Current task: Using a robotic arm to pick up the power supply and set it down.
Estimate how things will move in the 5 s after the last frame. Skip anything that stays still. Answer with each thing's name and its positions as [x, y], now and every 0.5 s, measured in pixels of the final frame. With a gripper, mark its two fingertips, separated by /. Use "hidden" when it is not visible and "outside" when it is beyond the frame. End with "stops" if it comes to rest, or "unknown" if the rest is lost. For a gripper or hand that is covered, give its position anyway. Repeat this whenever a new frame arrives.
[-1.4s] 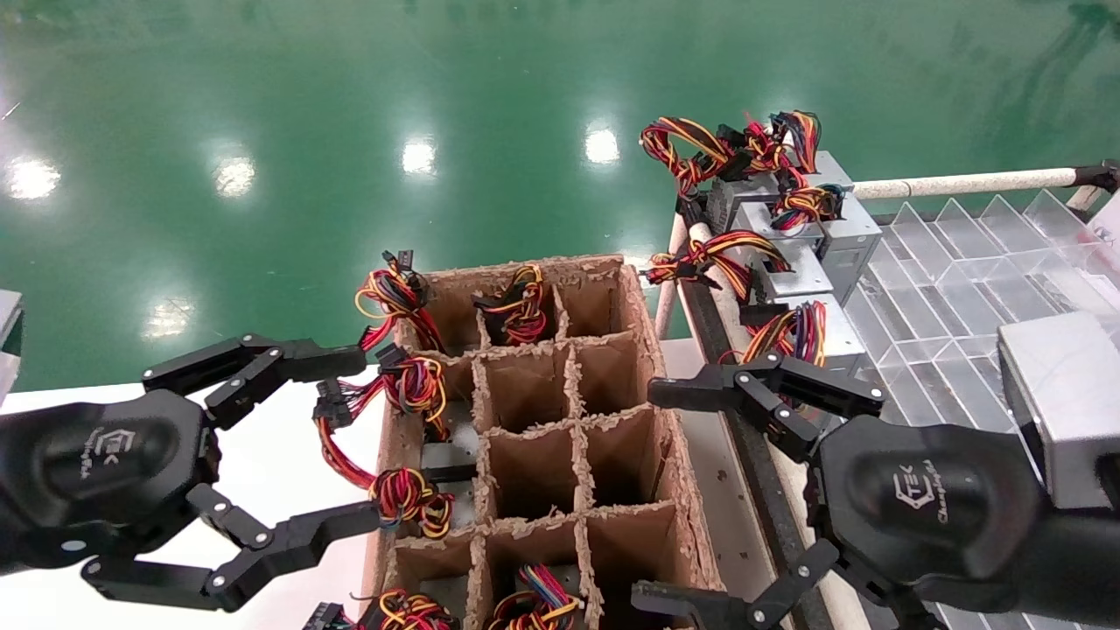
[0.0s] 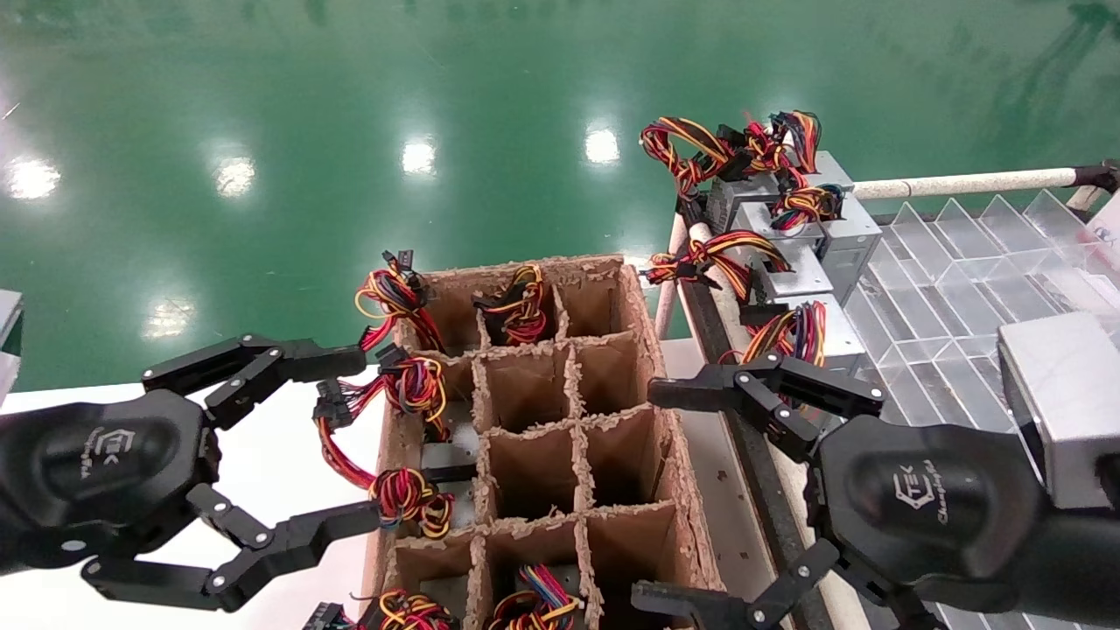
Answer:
left gripper: [364, 359]/[378, 515] [364, 359]/[378, 515] [364, 359]/[378, 515] [365, 359]/[379, 513] [368, 361]/[381, 511] [370, 362]/[383, 508] [380, 376]/[390, 488] [395, 399]/[400, 454] [400, 410]/[403, 439] stops
right gripper: [649, 392]/[633, 595] [649, 392]/[633, 595] [649, 392]/[633, 595] [649, 392]/[633, 595] [649, 392]/[633, 595] [649, 392]/[633, 595] [596, 401]/[581, 585] [506, 416]/[494, 568] [455, 470]/[449, 580] [427, 550]/[434, 611] [407, 595]/[424, 628]

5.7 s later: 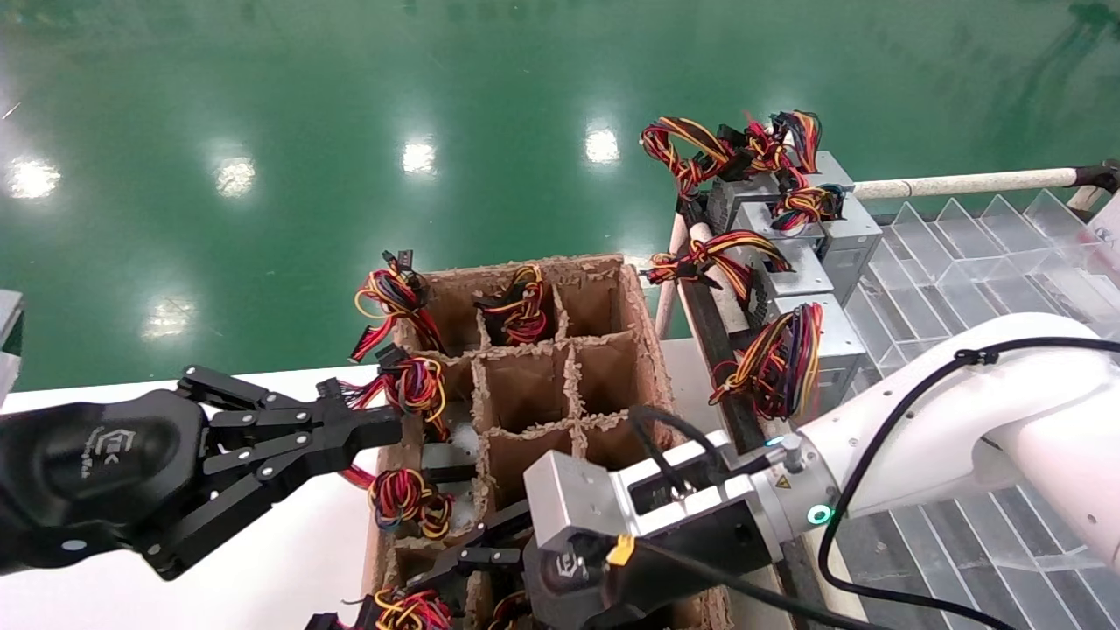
grey power supply with coloured cables: [439, 614] [439, 614] [440, 612] [444, 594] [484, 512] [569, 364] [708, 234] [819, 190] [907, 195] [973, 173] [945, 212]
right gripper: [404, 586]/[420, 628] [408, 583]/[415, 618] [412, 562]/[413, 592] [415, 492]/[410, 527] [463, 323]/[454, 362] [586, 38]/[577, 70] [750, 11]/[741, 20] [895, 0]/[887, 0] [1013, 0]/[1006, 0] [1075, 0]/[1067, 0] [1039, 32]/[1032, 37]

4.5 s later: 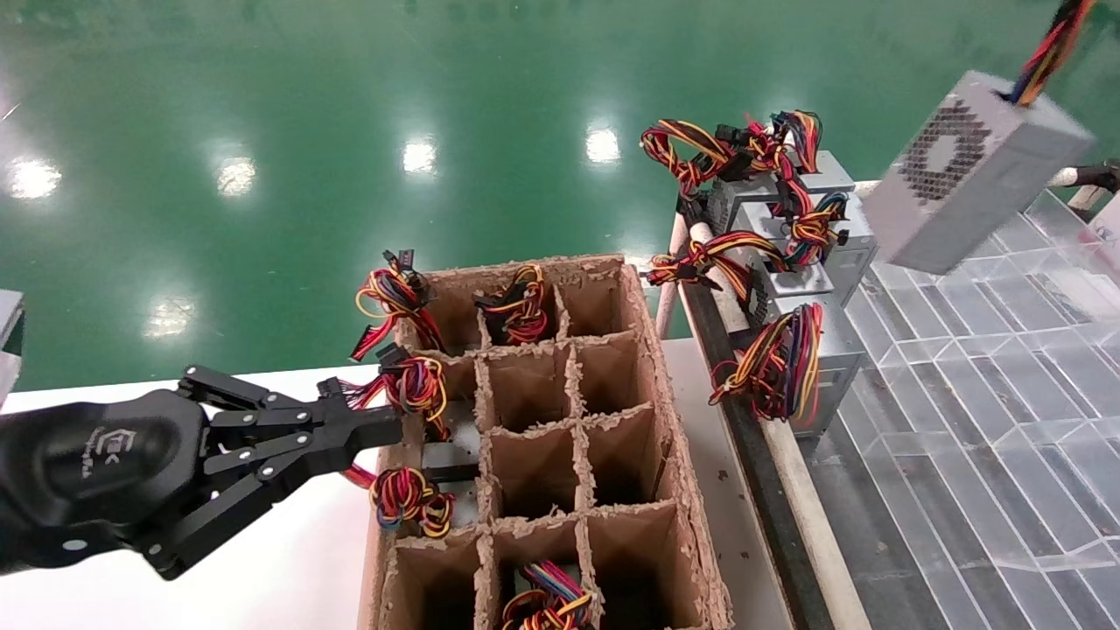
grey power supply with coloured cables: [973, 173] [945, 212] [917, 250] [889, 289] [879, 297] [868, 306] stops
right gripper: [1075, 0]/[1067, 0] [1039, 32]/[1032, 37] [1003, 64]/[998, 75] [968, 96]/[963, 112] [938, 115]/[933, 130] [909, 134]/[904, 149] [895, 140]/[890, 155] [909, 121]/[888, 146] [959, 60]/[905, 103] [947, 33]/[883, 91] [829, 117]/[779, 200]

